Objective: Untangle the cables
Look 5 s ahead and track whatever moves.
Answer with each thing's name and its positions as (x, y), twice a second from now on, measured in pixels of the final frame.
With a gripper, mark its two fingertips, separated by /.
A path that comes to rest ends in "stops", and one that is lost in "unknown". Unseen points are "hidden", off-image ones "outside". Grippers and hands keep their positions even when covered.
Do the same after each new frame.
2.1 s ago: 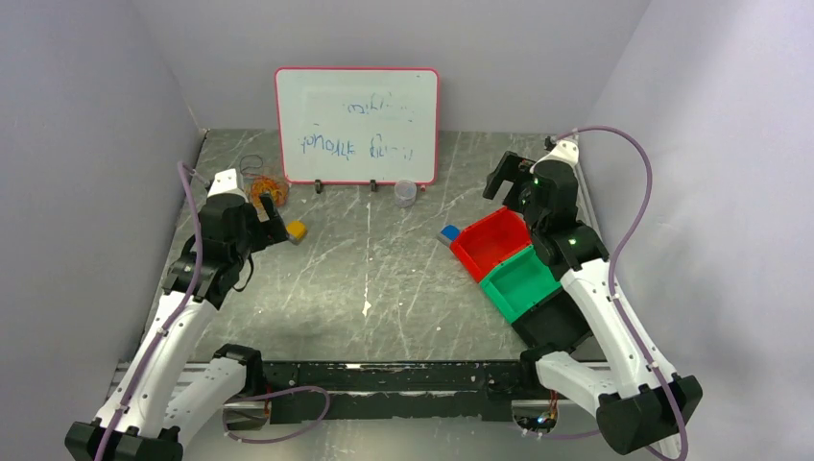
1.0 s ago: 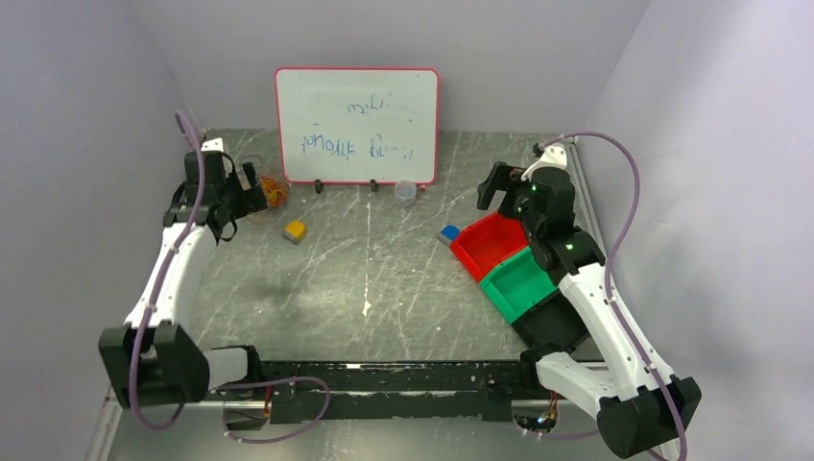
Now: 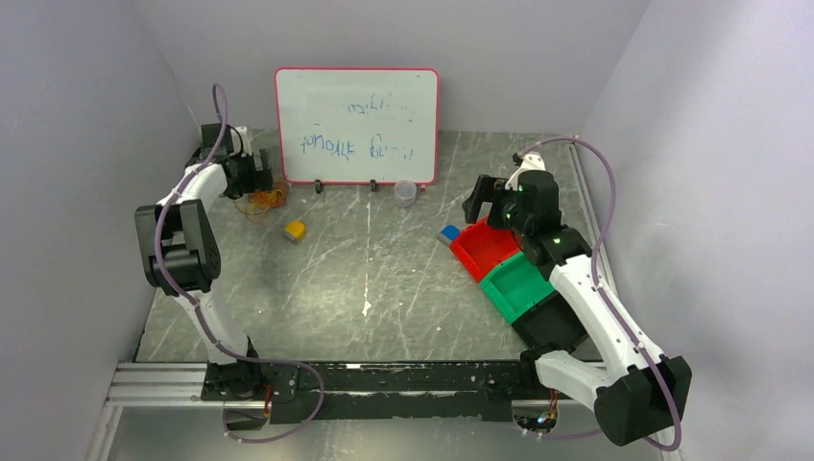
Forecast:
orange cable bundle: (266, 194) (266, 194) (266, 194) (258, 182) (243, 154) (268, 160) (362, 196) (397, 244) (375, 280) stops
thin dark purple cable: (254, 174) (254, 174) (254, 174) (257, 181) (256, 188) (259, 189) (267, 191) (277, 196) (284, 206) (291, 211) (291, 211)
thin dark purple cable: (265, 195) (265, 195) (265, 195) (260, 188) (246, 166) (269, 172) (359, 206) (393, 256) (368, 286) stops
robot's left gripper: (245, 193)/(276, 189) (251, 198)/(280, 195) (258, 200)/(276, 197) (256, 189)/(257, 189) (232, 158)/(233, 158) (262, 162)/(263, 162) (355, 197)/(356, 197) (390, 248)/(390, 248) (350, 254)/(365, 257) (292, 207)/(314, 204) (236, 193)/(260, 185)
robot's right gripper: (465, 204)/(500, 207) (462, 209)/(497, 212) (462, 210)/(496, 213) (464, 208)/(499, 212) (469, 208)/(504, 213) (469, 208)/(504, 214) (475, 204)/(510, 211) (479, 206)/(514, 215) (475, 210)/(509, 219) (473, 214)/(507, 223) (464, 222)/(495, 230)

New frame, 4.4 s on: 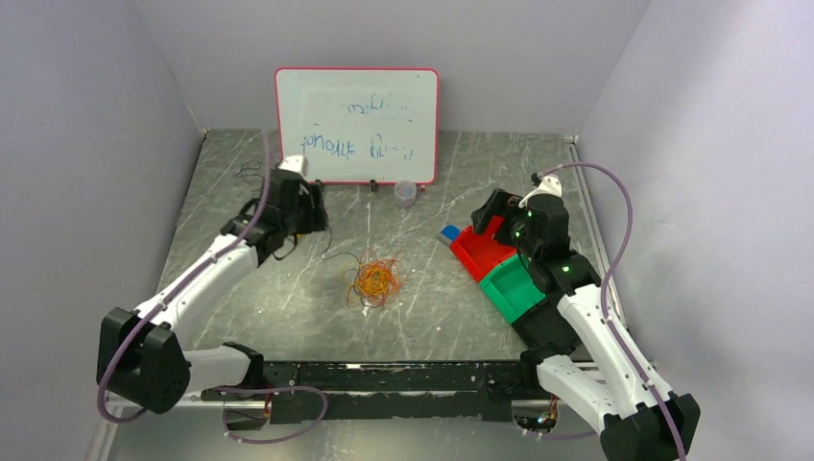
thin dark purple cable: (291, 211) (291, 211) (291, 211) (291, 212) (292, 212) (293, 212) (303, 215) (335, 232) (369, 250) stops
robot's left gripper: (305, 219)/(327, 217) (237, 196)/(260, 187) (245, 184)/(273, 181) (252, 191)/(277, 191) (261, 195)/(273, 195) (268, 186)/(268, 186) (284, 174)/(284, 174) (324, 201)/(324, 201) (381, 234)/(381, 234) (379, 220)/(379, 221) (378, 223)/(378, 223)
robot's right gripper: (474, 213)/(508, 222) (465, 221)/(497, 229) (460, 224)/(491, 232) (456, 227)/(487, 234) (455, 229)/(486, 236) (456, 229)/(486, 237) (458, 228)/(489, 236) (466, 223)/(498, 231) (469, 218)/(501, 223) (438, 241)/(457, 226) (410, 261)/(426, 235)

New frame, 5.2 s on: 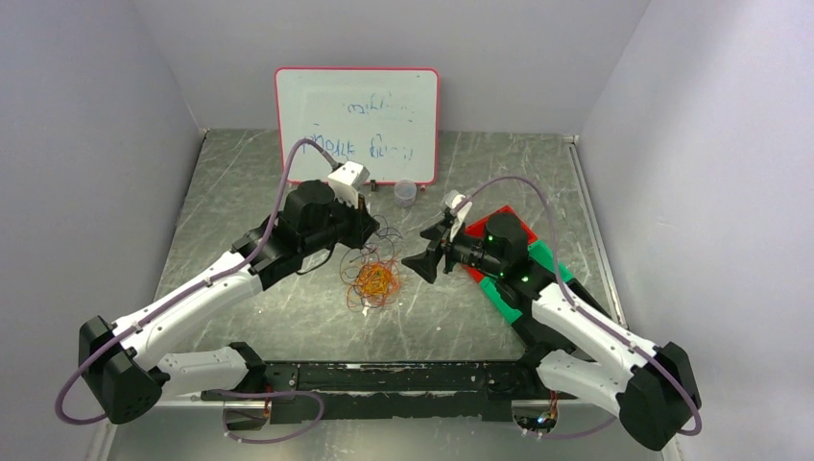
thin dark purple cable: (371, 247) (373, 248) (373, 248) (382, 238) (397, 215) (406, 206) (407, 206) (407, 207) (429, 200) (459, 189) (484, 177)
robot's left gripper: (379, 225)/(379, 225) (380, 232)/(381, 232) (377, 232)/(377, 232) (364, 231)/(372, 233) (361, 245)/(372, 247) (364, 265)/(378, 268) (373, 258)/(386, 262) (367, 240)/(384, 250) (393, 228)/(398, 231) (393, 251)/(393, 251) (370, 277)/(370, 277)
robot's right gripper: (402, 259)/(419, 234) (391, 247)/(405, 226) (391, 233)/(393, 229) (402, 212)/(402, 212) (424, 178)/(424, 178) (437, 163)/(437, 163) (439, 166)/(439, 166) (440, 167)/(440, 167) (442, 167)/(443, 167) (467, 162)/(467, 162) (515, 154)/(515, 154)

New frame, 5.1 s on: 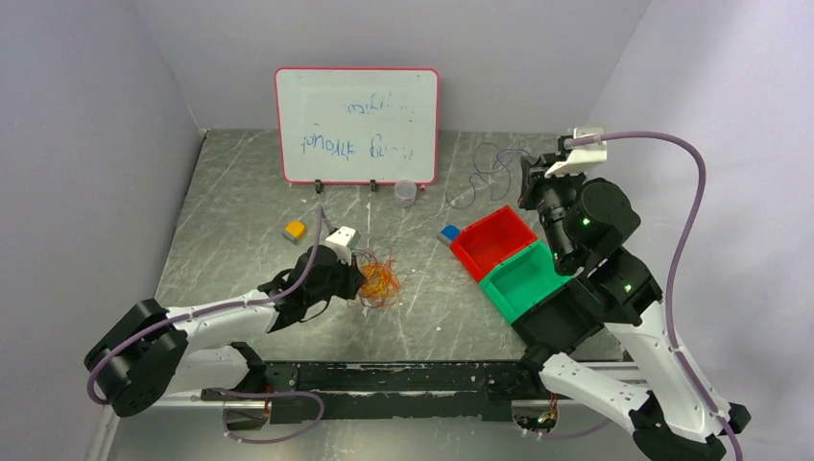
thin dark purple cable: (487, 173) (495, 187) (497, 200) (497, 201) (501, 217) (501, 228) (493, 240) (488, 245) (486, 246) (486, 246) (479, 241)
robot's right gripper: (526, 156)/(526, 156) (514, 178)/(514, 178) (516, 188)/(516, 188) (520, 188)/(520, 188) (525, 202)/(525, 202) (523, 215)/(523, 215) (499, 246)/(503, 247) (495, 232)/(516, 241) (506, 235)/(531, 254) (505, 247)/(524, 262) (500, 251)/(511, 259)

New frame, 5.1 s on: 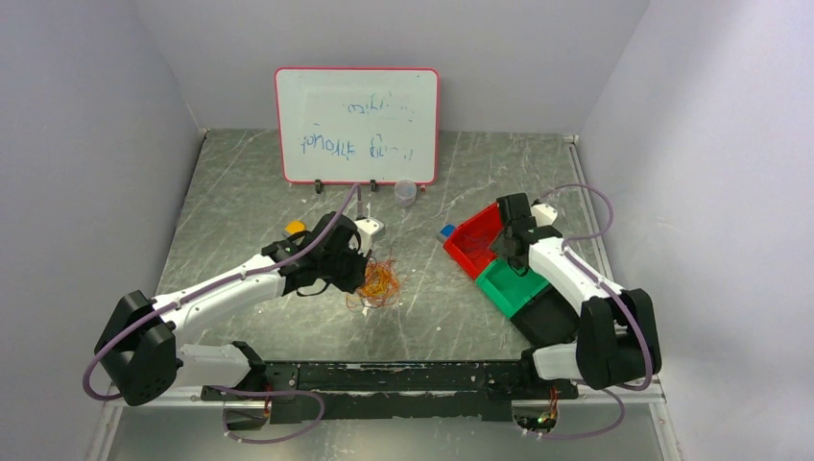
thin dark purple cable: (478, 241) (445, 227) (421, 221) stops
thin dark purple cable: (371, 273) (371, 273) (371, 273) (370, 270) (369, 257) (368, 238) (368, 230) (366, 229) (374, 234) (376, 229) (381, 224)
red bin: (482, 239) (449, 224) (424, 217) stops
green bin: (516, 279) (495, 247) (471, 230) stops
black bin: (552, 317) (541, 269) (517, 245) (511, 239) stops
small blue block: (446, 233) (421, 220) (395, 214) stops
robot's left gripper: (364, 283)/(364, 283) (364, 283)/(364, 283) (362, 280)/(362, 280) (362, 268)/(362, 268) (376, 240)/(376, 240) (381, 206)/(381, 206) (379, 201)/(379, 201) (374, 203)/(374, 203) (353, 230)/(369, 237) (356, 250)/(381, 258) (358, 259)/(383, 266)
robot's right gripper: (499, 250)/(509, 258) (469, 229)/(479, 233) (428, 221)/(448, 224) (445, 213)/(469, 214) (416, 234)/(432, 221) (379, 248)/(390, 228) (361, 233)/(372, 215) (362, 213)/(363, 212) (381, 192)/(381, 192) (401, 203)/(401, 203) (407, 196)/(407, 196)

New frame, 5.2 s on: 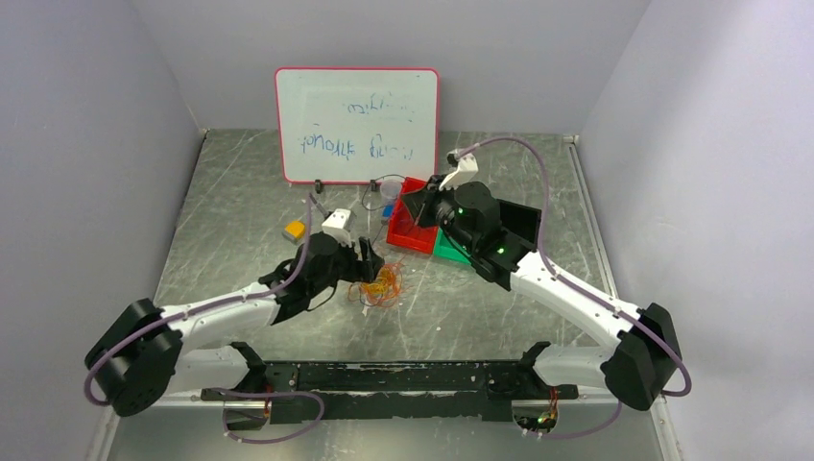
orange cable bundle: (379, 285) (378, 287) (376, 295) (373, 302) (373, 306) stops
thin dark purple cable: (383, 222) (391, 203) (418, 169) (446, 135) (464, 105) (465, 71) (461, 60) (460, 78) (436, 90) (430, 115) (424, 130)
robot's left gripper: (360, 255)/(383, 261) (373, 252)/(389, 257) (369, 275)/(383, 280) (367, 280)/(381, 284) (366, 282)/(379, 286) (366, 283)/(379, 286) (367, 284)/(378, 287) (362, 285)/(376, 289) (354, 283)/(371, 287) (349, 284)/(366, 288) (349, 273)/(367, 277)
robot's right gripper: (404, 195)/(404, 195) (407, 181)/(407, 181) (441, 150)/(441, 150) (482, 112)/(482, 112) (498, 69)/(499, 69) (506, 10)/(506, 10) outside outside (473, 28)/(473, 28) (455, 81)/(455, 81) (442, 113)/(442, 113)

